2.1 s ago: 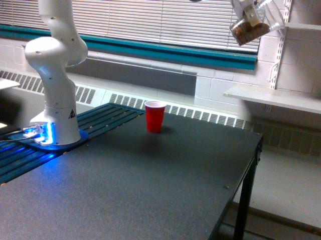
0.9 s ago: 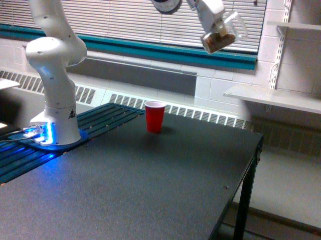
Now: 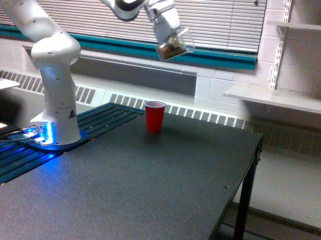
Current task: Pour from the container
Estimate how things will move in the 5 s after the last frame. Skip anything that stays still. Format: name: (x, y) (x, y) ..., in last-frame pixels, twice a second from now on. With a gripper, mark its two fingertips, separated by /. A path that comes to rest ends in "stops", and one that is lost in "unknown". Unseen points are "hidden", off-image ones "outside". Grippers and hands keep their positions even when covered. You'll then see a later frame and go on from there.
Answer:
clear plastic cup: (176, 44) (156, 49) (148, 50) (148, 53) (149, 56) (150, 59) (150, 61) (147, 63) (145, 66) (143, 69) (141, 71)
brown granules: (171, 52) (151, 56) (143, 57) (143, 59) (143, 62) (144, 64) (144, 66) (142, 68) (140, 71) (138, 74) (138, 76)
gripper: (177, 50)/(176, 50) (152, 60)/(151, 60) (148, 53)/(147, 53) (147, 57)/(147, 57) (148, 62)/(148, 62) (149, 63)/(149, 63) (150, 65)/(150, 65) (147, 68)/(147, 67) (145, 70)/(145, 69) (142, 73)/(142, 72) (141, 74)/(141, 74)

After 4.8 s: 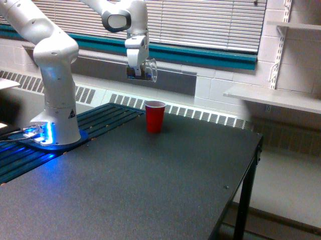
clear plastic cup: (142, 71) (141, 73) (140, 75) (139, 77) (138, 78) (137, 79) (136, 79) (136, 80) stops
brown granules: (137, 75) (138, 78) (138, 80) (137, 83) (136, 84) (136, 85) (136, 86) (137, 88) stops
gripper: (141, 74)/(142, 73) (140, 76)/(140, 75) (138, 78)/(139, 77) (137, 80)/(138, 79) (137, 81)/(137, 81) (136, 82)/(136, 81) (135, 82)/(136, 81) (135, 83)/(135, 82) stops

